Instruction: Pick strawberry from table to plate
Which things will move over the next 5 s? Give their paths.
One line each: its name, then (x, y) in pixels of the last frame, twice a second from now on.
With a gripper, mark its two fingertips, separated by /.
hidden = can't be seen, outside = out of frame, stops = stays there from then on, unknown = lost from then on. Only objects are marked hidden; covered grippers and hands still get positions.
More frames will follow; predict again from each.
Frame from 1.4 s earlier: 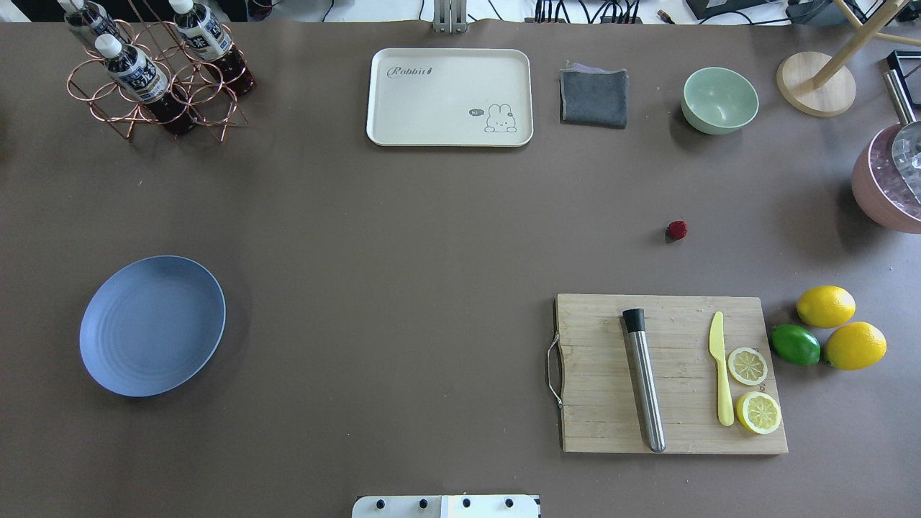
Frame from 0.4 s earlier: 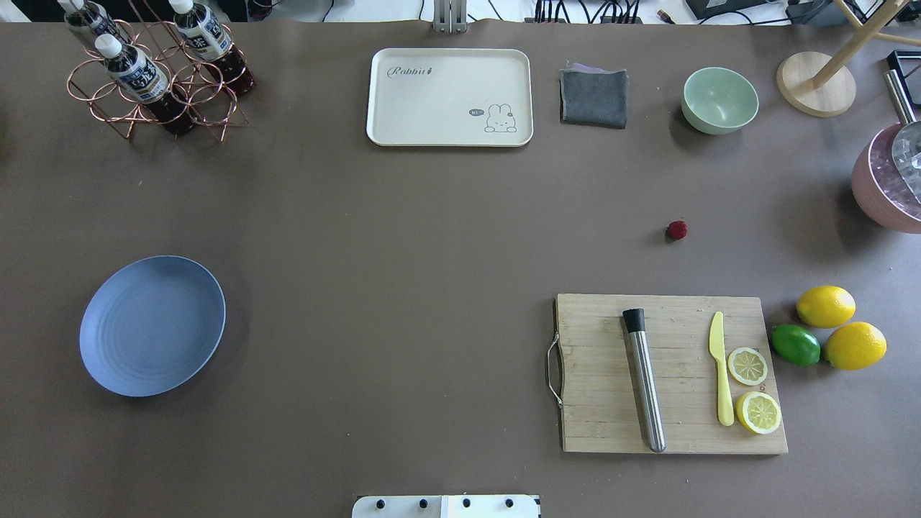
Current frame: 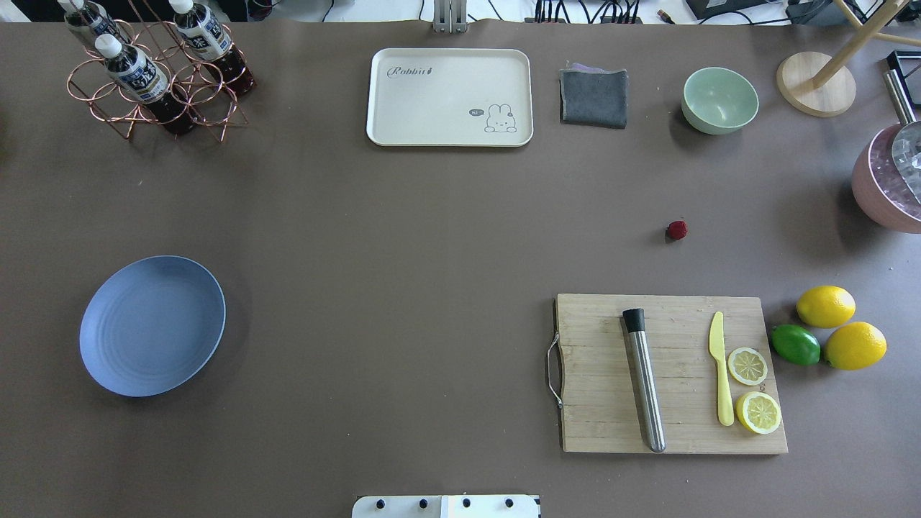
blue plate: (153, 325) (153, 325) (153, 325) (153, 325) (153, 325) (153, 325) (153, 325) (153, 325) (173, 315) (255, 294) (377, 268)
robot's left gripper: outside outside outside outside outside (47, 283)/(86, 288) (83, 300)/(121, 306) (88, 304)/(118, 309) (129, 296)/(131, 296) (205, 264)/(207, 264) (323, 246)/(325, 245)
robot's right gripper: outside outside outside outside outside (879, 225)/outside (870, 226)/outside stops

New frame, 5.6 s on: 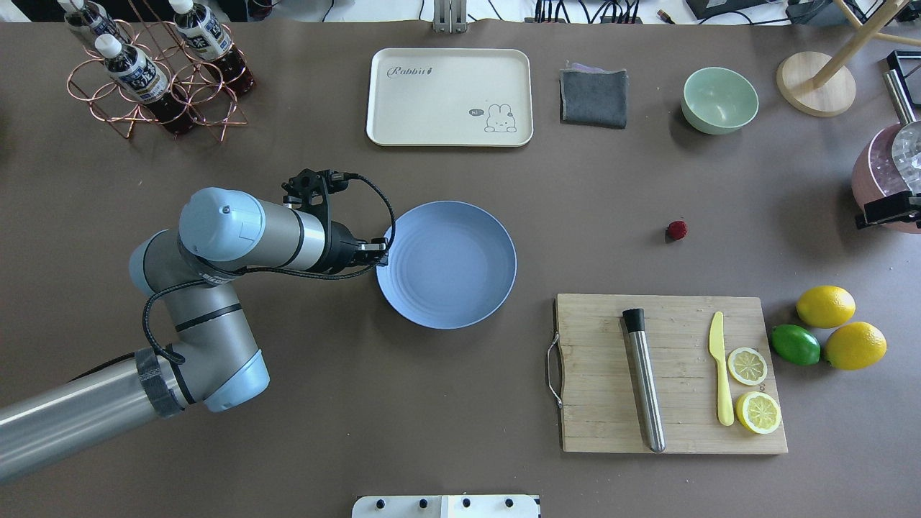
red strawberry: (676, 230) (676, 230) (676, 230) (676, 230) (676, 230) (676, 230) (676, 230) (675, 230) (674, 229) (644, 212) (560, 208)
robot's left gripper: (383, 262)/(385, 261) (367, 258)/(387, 257) (251, 214)/(292, 215) (65, 178)/(104, 189) outside outside outside outside outside outside outside
robot's right gripper: (860, 223)/(917, 221) (843, 215)/(898, 214) (760, 203)/(814, 207) (698, 205)/(750, 211) (690, 209)/(742, 214) (679, 214)/(730, 219) (658, 227)/(704, 232) (657, 230)/(696, 233) (657, 227)/(682, 230) (634, 211)/(651, 214) (556, 199)/(573, 206)

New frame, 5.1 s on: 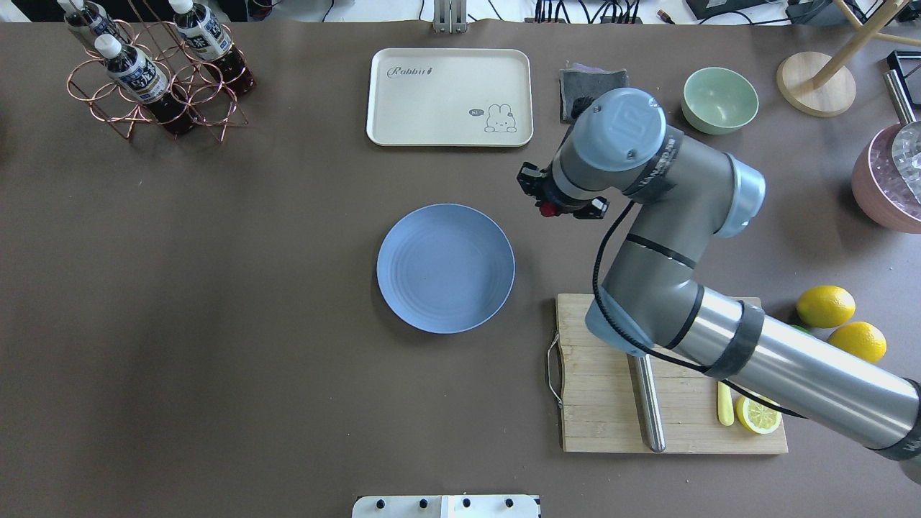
red strawberry: (548, 207) hidden hidden hidden (449, 268) stops
robot's right gripper: (543, 202)/(560, 209) (464, 232)/(479, 241) (448, 258)/(463, 267) (442, 259)/(468, 274) (447, 225)/(492, 249) (531, 169)/(581, 185) (697, 154)/(754, 156) (880, 179)/outside outside outside outside

